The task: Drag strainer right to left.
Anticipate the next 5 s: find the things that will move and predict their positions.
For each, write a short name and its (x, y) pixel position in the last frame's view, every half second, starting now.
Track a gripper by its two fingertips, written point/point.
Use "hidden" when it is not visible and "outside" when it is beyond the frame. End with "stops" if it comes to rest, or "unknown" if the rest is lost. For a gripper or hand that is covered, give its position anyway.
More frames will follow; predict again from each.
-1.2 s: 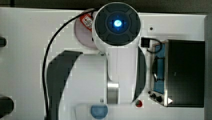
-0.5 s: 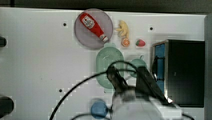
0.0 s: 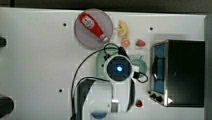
green oval strainer: (110, 68) (110, 68) (109, 68) (107, 68) (101, 68) (98, 70) (92, 72) (82, 74) (72, 74) (63, 74) (55, 71)
gripper: (117, 77)/(109, 62) (111, 85)/(109, 71) (107, 76)/(107, 63) (100, 77)/(99, 64) (94, 78)/(92, 65) (90, 81)/(89, 68) (81, 81)/(81, 67) (70, 82)/(71, 69) (60, 81)/(60, 67) (54, 81)/(55, 68) (44, 77)/(45, 64)

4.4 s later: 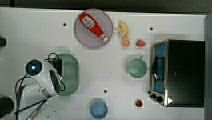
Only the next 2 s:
green oval strainer: (65, 75) (57, 72) (49, 70) (42, 73) (43, 74)
gripper: (55, 81)/(55, 67) (46, 78)/(47, 65) (37, 75)/(39, 61) (38, 85)/(38, 71) (49, 74)/(43, 58)

